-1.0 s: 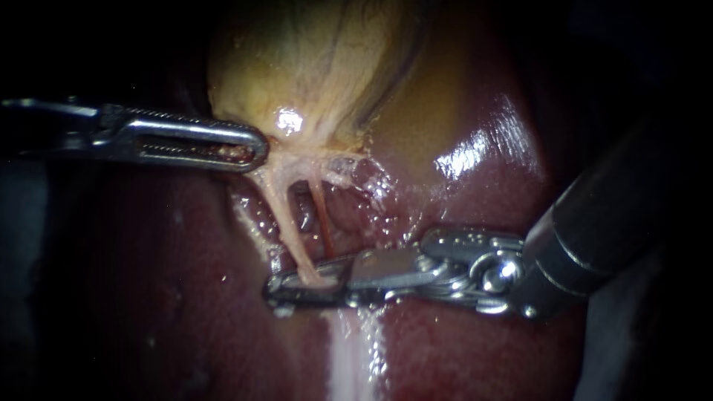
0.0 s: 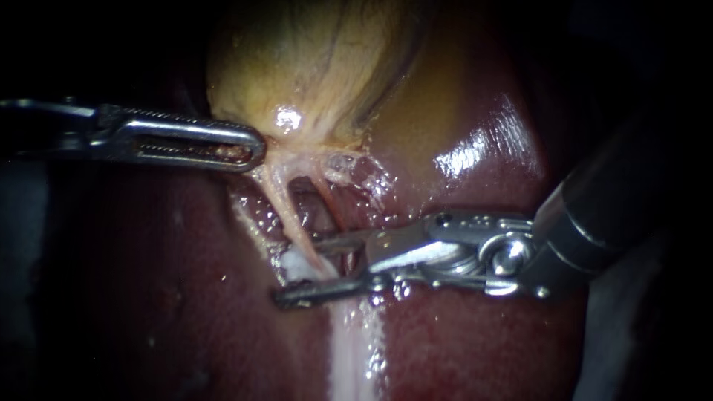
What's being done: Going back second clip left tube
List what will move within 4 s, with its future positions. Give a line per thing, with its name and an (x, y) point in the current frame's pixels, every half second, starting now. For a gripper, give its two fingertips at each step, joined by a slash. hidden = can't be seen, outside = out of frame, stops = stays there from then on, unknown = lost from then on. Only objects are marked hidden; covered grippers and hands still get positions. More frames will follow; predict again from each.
white surgical clip: (310, 272) (318, 266) (316, 266) (303, 275) (302, 276) (306, 276) (311, 280) (316, 284) (319, 286)
left gripper: (265, 143)/(262, 155) (265, 143)/(262, 155) (266, 144)/(262, 155) (267, 144)/(263, 156) (268, 144)/(265, 156) (269, 145)/(265, 157) (281, 147)/(277, 159) (293, 149)/(288, 161) (300, 150)/(295, 163)
right gripper: (283, 247)/(274, 297) (299, 240)/(285, 296) (297, 241)/(282, 300) (273, 251)/(263, 309) (278, 252)/(261, 305) (314, 237)/(297, 296) (358, 222)/(349, 286) (402, 207)/(401, 277) (428, 198)/(432, 272)

